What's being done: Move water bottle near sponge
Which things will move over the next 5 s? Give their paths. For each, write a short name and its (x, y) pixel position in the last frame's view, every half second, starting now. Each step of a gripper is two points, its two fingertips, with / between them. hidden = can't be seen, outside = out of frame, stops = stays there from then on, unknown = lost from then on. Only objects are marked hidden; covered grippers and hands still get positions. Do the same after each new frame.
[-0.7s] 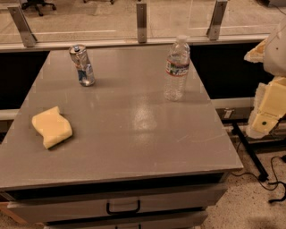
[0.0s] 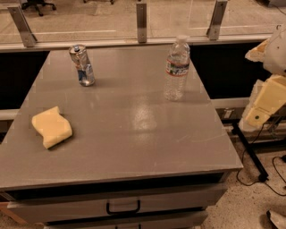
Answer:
clear plastic water bottle: (177, 70) (177, 70) (177, 70) (177, 70) (177, 70) (177, 70) (172, 72) (161, 73) (153, 77) (143, 80) (123, 85)
robot gripper: (245, 128)/(247, 56) (225, 112)/(237, 56) (205, 95)/(227, 57) (196, 95)/(216, 57) (187, 95)/(204, 58) (175, 93)/(191, 60) (163, 85)/(172, 67) (155, 85)/(161, 70) (148, 88)/(152, 74) (139, 90)/(142, 77) (118, 95)/(122, 82)

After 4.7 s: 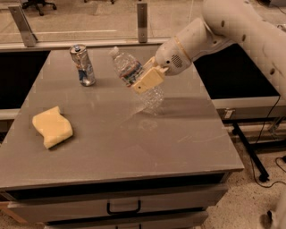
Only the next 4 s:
clear plastic water bottle: (137, 79) (116, 88) (95, 97) (77, 105) (72, 111) (77, 113) (87, 116) stops
robot gripper: (134, 90)/(137, 76) (110, 97)/(115, 84) (87, 104)/(93, 92) (68, 112)/(76, 100) (63, 119)/(72, 106) (63, 119)/(79, 102) (60, 116)/(88, 99) (78, 113)/(104, 95) (96, 110)/(121, 90)

